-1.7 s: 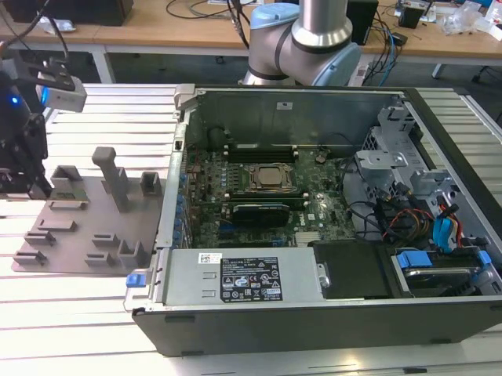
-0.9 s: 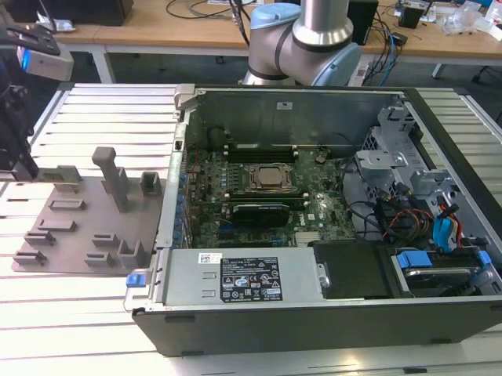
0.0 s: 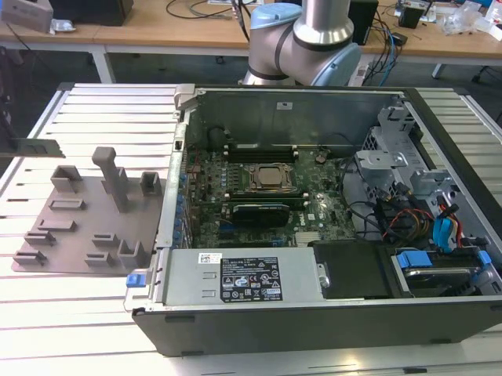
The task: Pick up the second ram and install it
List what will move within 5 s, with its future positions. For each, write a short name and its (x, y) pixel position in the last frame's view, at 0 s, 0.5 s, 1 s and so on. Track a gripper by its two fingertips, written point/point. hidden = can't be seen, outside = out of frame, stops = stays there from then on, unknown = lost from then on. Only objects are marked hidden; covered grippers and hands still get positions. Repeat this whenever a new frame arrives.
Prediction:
green RAM stick: (2, 147) (1, 140) (8, 136) (27, 136) (47, 136) (66, 136) (93, 136) (120, 136) (148, 136) (172, 136) (194, 136)
black robot gripper: (2, 152)/(5, 146) (1, 145)/(2, 139) (8, 140)/(9, 135) (29, 140)/(30, 135) (50, 140)/(52, 135) (71, 140)/(74, 135) (99, 140)/(100, 135) (126, 140)/(127, 135) (153, 140)/(154, 135) (178, 140)/(178, 135) (200, 140)/(201, 135)

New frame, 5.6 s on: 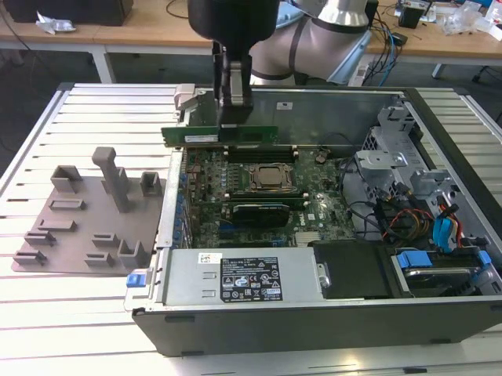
green RAM stick: (220, 136) (235, 136) (247, 136) (264, 139) (283, 146) (285, 147) (284, 145) (286, 145) (289, 145) (291, 146) (293, 147)
black robot gripper: (227, 140)/(227, 135) (242, 140)/(242, 135) (256, 140)/(256, 135) (273, 144)/(273, 139) (292, 150)/(292, 145) (292, 151)/(292, 146) (291, 149)/(291, 144) (293, 149)/(293, 144) (296, 150)/(296, 145) (299, 150)/(298, 146) (301, 152)/(300, 147)

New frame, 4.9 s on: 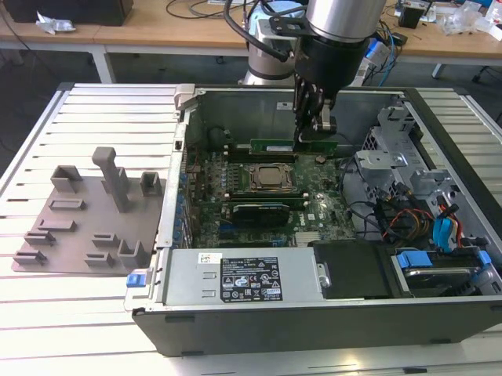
green RAM stick: (293, 146) (293, 151) (291, 157) (290, 162) (288, 166) (286, 167) (284, 169) (281, 174) (277, 179) (274, 183) (272, 188)
black robot gripper: (301, 151)/(300, 146) (299, 156)/(299, 151) (298, 161)/(298, 156) (296, 166)/(296, 161) (294, 170)/(294, 165) (292, 170)/(292, 165) (289, 172)/(289, 167) (286, 177)/(286, 172) (282, 182)/(282, 177) (279, 186)/(279, 182) (277, 190)/(277, 186)

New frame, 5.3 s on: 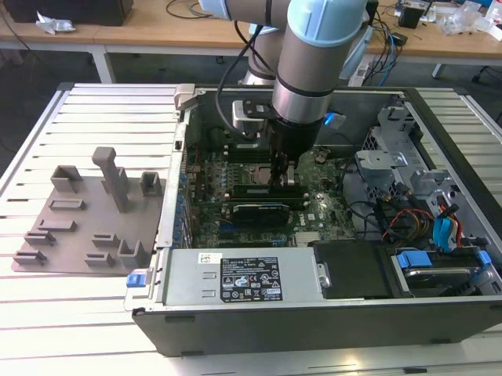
black robot gripper: (275, 193)/(275, 189) (273, 193)/(273, 189) (273, 193)/(273, 190) (273, 193)/(273, 190) (273, 193)/(273, 190) (273, 195)/(273, 191) (273, 196)/(273, 192) (274, 193)/(274, 187) (275, 182)/(275, 175) stops

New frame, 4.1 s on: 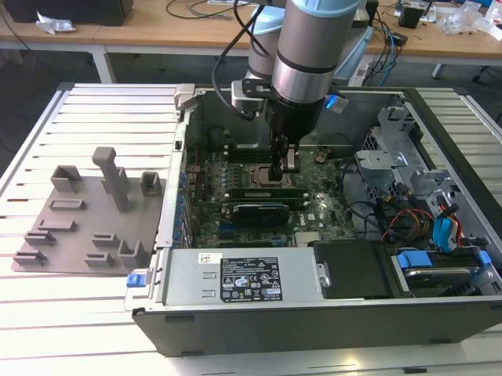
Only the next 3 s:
black robot gripper: (275, 180)/(275, 172) (276, 182)/(276, 176) (276, 184)/(276, 179) (277, 187)/(277, 182) (277, 189)/(277, 186) (265, 190)/(265, 187) (253, 191)/(253, 188)

